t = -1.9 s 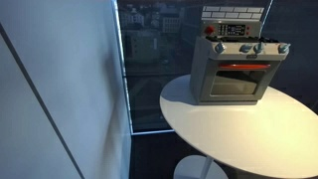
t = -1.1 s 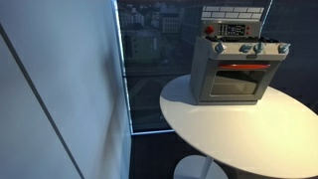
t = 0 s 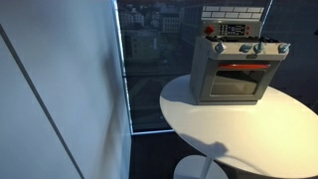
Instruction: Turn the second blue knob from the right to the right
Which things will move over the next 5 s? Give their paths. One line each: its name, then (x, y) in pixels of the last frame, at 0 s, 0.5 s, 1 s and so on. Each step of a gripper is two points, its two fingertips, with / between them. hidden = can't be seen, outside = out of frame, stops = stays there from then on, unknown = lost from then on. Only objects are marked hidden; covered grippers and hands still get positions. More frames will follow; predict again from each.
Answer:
gripper: outside outside/(304, 24) outside/(301, 24) outside/(300, 24) (312, 33)/(288, 26) (300, 37)/(279, 30) (289, 41)/(269, 34) (280, 44)/(261, 37) (271, 47)/(253, 40) (266, 48)/(250, 42) (263, 48)/(249, 43)

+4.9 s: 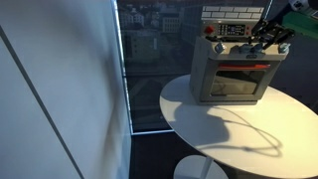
gripper: (263, 48)/(249, 43) (262, 48)/(250, 43) (261, 47)/(255, 45) (261, 45)/(258, 44) (261, 46)/(258, 44) (262, 46)/(259, 44) (262, 46)/(260, 45) (262, 47)/(260, 45) (271, 40)/(262, 29) (286, 38)/(268, 22) (316, 33)/(290, 20)

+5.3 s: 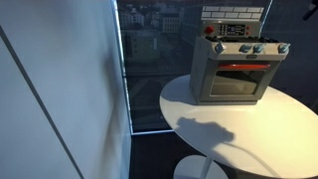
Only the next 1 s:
gripper: outside/(305, 21) outside outside

